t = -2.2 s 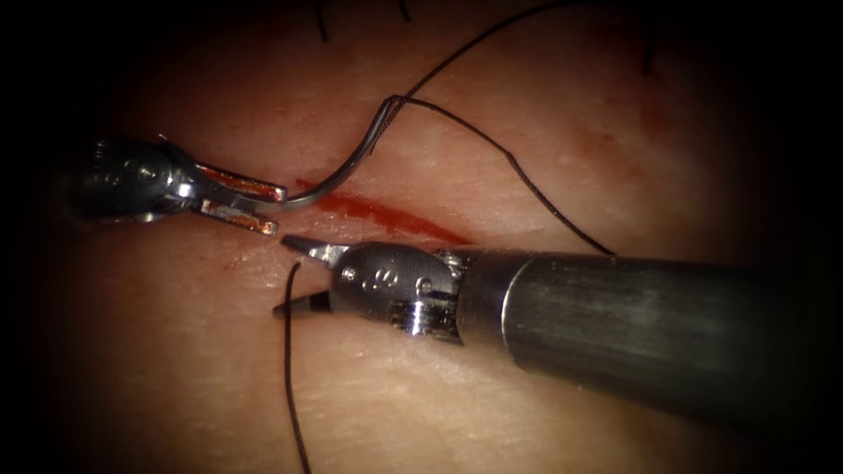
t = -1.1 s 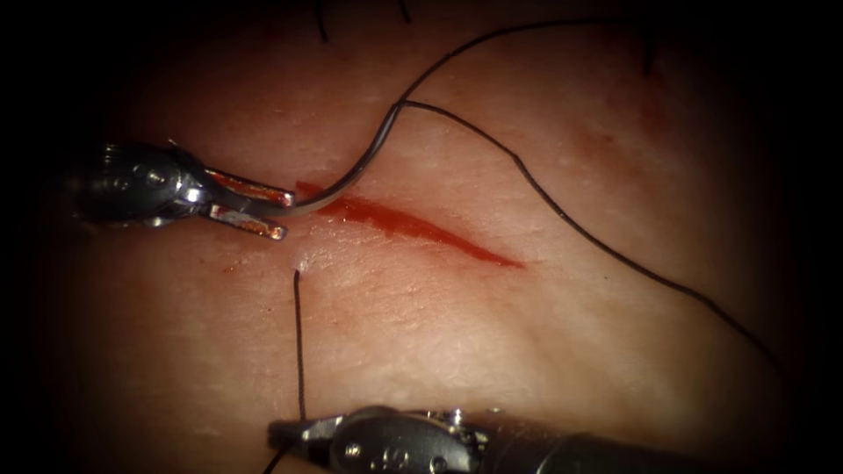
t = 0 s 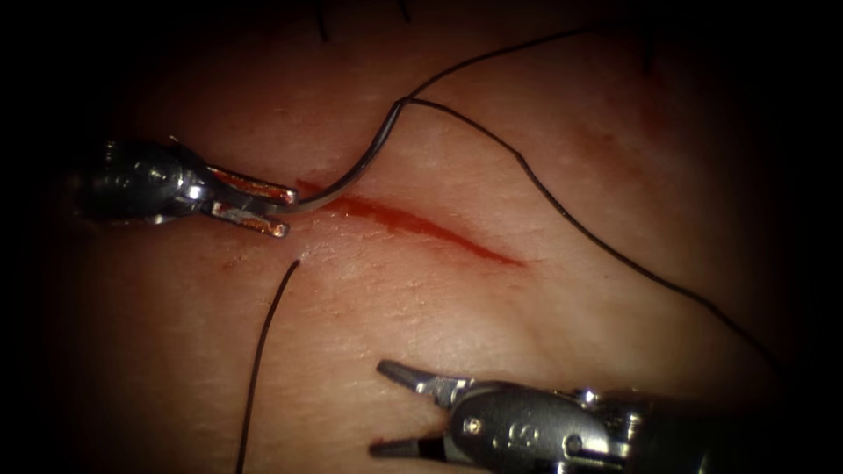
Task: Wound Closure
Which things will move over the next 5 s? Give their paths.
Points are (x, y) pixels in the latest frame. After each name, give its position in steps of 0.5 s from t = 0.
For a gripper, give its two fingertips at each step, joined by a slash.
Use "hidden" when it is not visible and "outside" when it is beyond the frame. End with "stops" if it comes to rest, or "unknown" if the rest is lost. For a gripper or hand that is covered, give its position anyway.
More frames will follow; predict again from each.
curved suture needle: (336, 179) (336, 179) (337, 180) (344, 199) (344, 199) (348, 197) (362, 194) (357, 182) (356, 186) (357, 193) (359, 200)
black suture thread: (464, 213) (464, 213) (450, 213) (450, 224) (448, 234) (450, 234) (448, 233) (445, 230) (445, 230) (441, 234) (437, 238)
left gripper: (295, 195)/(287, 230) (295, 195)/(287, 230) (296, 198)/(287, 233) (304, 217)/(295, 252) (304, 217)/(296, 252) (310, 215)/(302, 249) (325, 209)/(317, 244) (321, 196)/(314, 230) (320, 201)/(312, 236) (322, 209)/(314, 243) (324, 217)/(315, 251)
right gripper: (379, 365)/(369, 450) (307, 262)/(296, 337) (256, 265)/(254, 278) (227, 362)/(224, 377) (217, 472)/(216, 472) outside (233, 450)/(227, 472) (292, 329)/(281, 408) (298, 248)/(285, 319) (281, 268)/(273, 317) (265, 289)/(261, 316)

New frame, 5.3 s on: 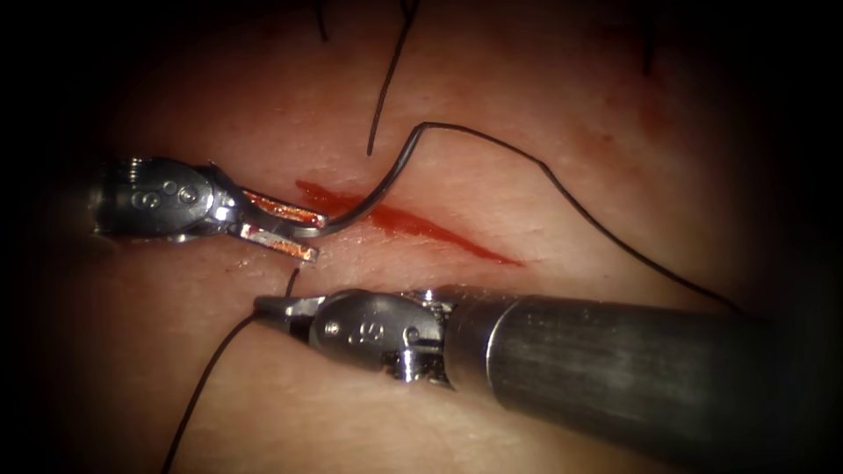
right gripper: (256, 302)/(254, 315) (245, 327)/(244, 340) (233, 360)/(231, 373) (223, 382)/(222, 395) (213, 403)/(212, 417) (205, 425)/(204, 439) (197, 446)/(196, 459) (190, 461)/(188, 472) (217, 418)/(211, 462) (314, 321)/(310, 400) (292, 258)/(285, 330)

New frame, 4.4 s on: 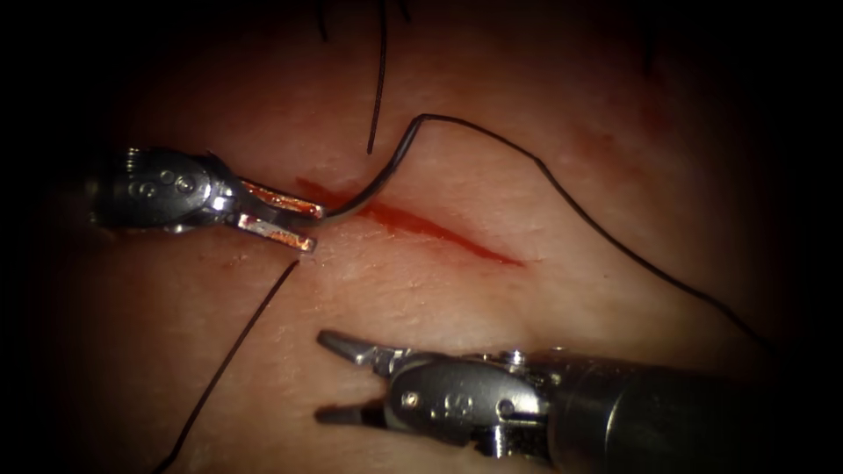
curved suture needle: (358, 194) (354, 192) (358, 195) (365, 207) (365, 207) (365, 207) (364, 205) (364, 205) (366, 203) (399, 189) (521, 148)
black suture thread: (427, 240) (421, 237) (421, 237) (406, 237) (406, 242) (408, 246) (412, 250) (415, 253) (415, 252) (409, 247) (376, 233)
left gripper: (323, 212)/(314, 246) (319, 209)/(310, 244) (324, 212)/(315, 246) (331, 224)/(321, 258) (331, 224)/(321, 258) (331, 224)/(321, 258) (329, 222)/(320, 257) (329, 222)/(320, 257) (332, 221)/(322, 255) (372, 207)/(363, 240) (527, 163)/(519, 194)
right gripper: (319, 336)/(315, 416) (295, 263)/(288, 336) (278, 236)/(270, 307) (267, 276)/(266, 290) (243, 317)/(242, 331) (232, 347)/(231, 362) (218, 382)/(217, 396) (206, 407)/(204, 422) (216, 397)/(213, 425) (234, 371)/(229, 446) (261, 380)/(252, 456)

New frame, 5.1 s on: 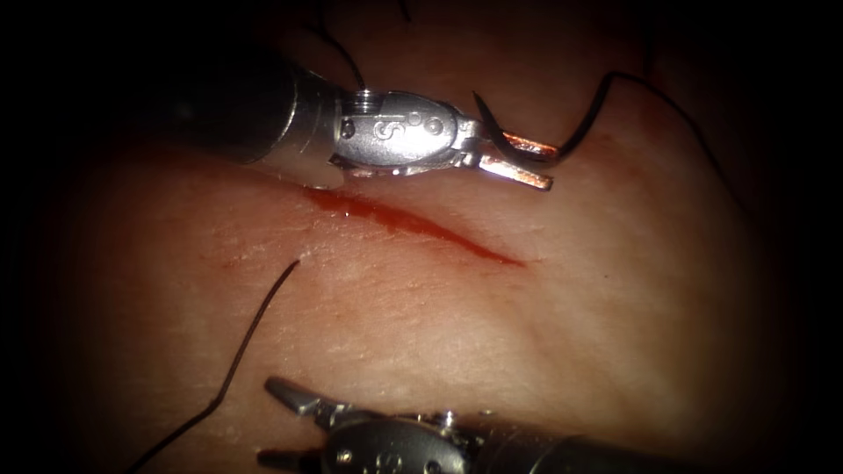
curved suture needle: (545, 140) (599, 112) (597, 115) stops
black suture thread: (369, 230) (316, 244) (296, 253) (277, 263) (277, 263) (277, 263) (277, 263) (277, 263) (277, 263) (275, 263) (265, 259)
left gripper: (558, 154)/(551, 184) (613, 128)/(607, 154) (575, 80)/(566, 136) (537, 32)/(526, 117) (441, 40)/(431, 138) (330, 126)/(321, 219) (220, 274)/(206, 359) (147, 370)/(128, 448) (168, 408)/(141, 471) (201, 412)/(172, 464) (167, 393)/(142, 445)
right gripper: (266, 382)/(257, 458) (269, 383)/(259, 458) (268, 382)/(259, 457) (267, 381)/(258, 456) (271, 380)/(262, 455) (286, 373)/(276, 450) (304, 366)/(292, 442) (310, 363)/(297, 439) stops

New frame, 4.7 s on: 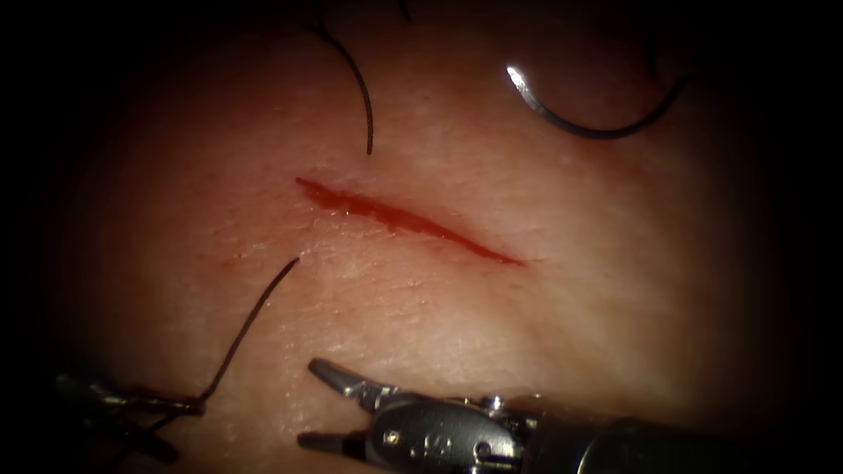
black suture thread: (274, 263) (259, 256) (253, 253) (253, 253) (253, 253) (253, 253) (269, 261) (283, 258) (281, 237) (281, 224) (290, 198)
left gripper: (204, 407)/(177, 457) (143, 384)/(119, 437) (102, 387)/(89, 428) (108, 411)/(113, 428) (86, 414)/(85, 427) (90, 412)/(87, 423) (139, 421)/(137, 434) (187, 379)/(186, 395) (191, 302)/(188, 320) (199, 258)/(196, 276) (256, 142)/(253, 162)
right gripper: (310, 362)/(298, 438) (311, 362)/(298, 439) (311, 363)/(299, 440) (309, 365)/(297, 443) (307, 366)/(294, 444) (304, 367)/(292, 445) (303, 368)/(290, 446) (310, 365)/(297, 444) (366, 253)/(350, 338) (302, 183)/(300, 198) (271, 192)/(269, 205)

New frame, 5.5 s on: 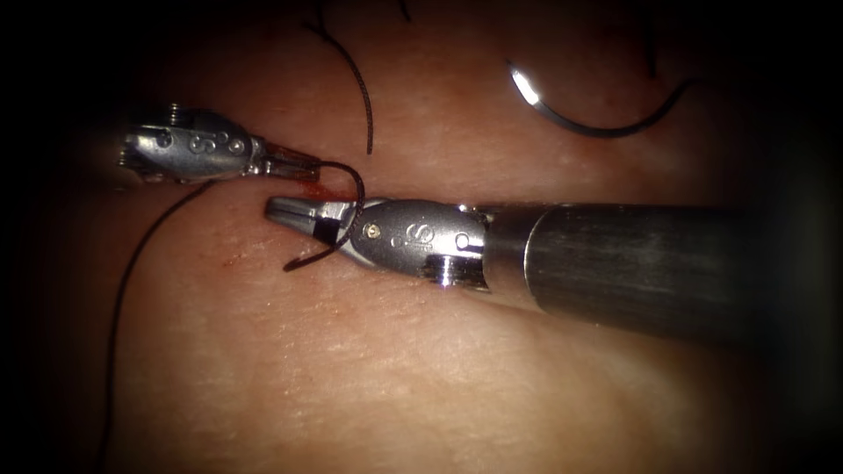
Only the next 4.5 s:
black suture thread: (244, 224) (248, 225) (253, 226) (255, 226) (254, 226) (256, 227) (263, 228) (273, 229) (271, 204) (283, 176)
left gripper: (320, 161)/(317, 176) (300, 182)/(298, 219) (281, 203)/(279, 262) (249, 225)/(253, 304) (200, 247)/(217, 345) (169, 284)/(187, 372) (162, 342)/(168, 377) (170, 351)/(172, 368) (175, 229)/(176, 249) (254, 112)/(257, 131)
right gripper: (267, 201)/(265, 215) (279, 176)/(262, 211) (290, 151)/(259, 207) (295, 137)/(256, 206) (292, 140)/(254, 210) (289, 141)/(251, 211) (286, 138)/(248, 208) (285, 142)/(247, 209) (263, 154)/(227, 222) (255, 158)/(218, 225)

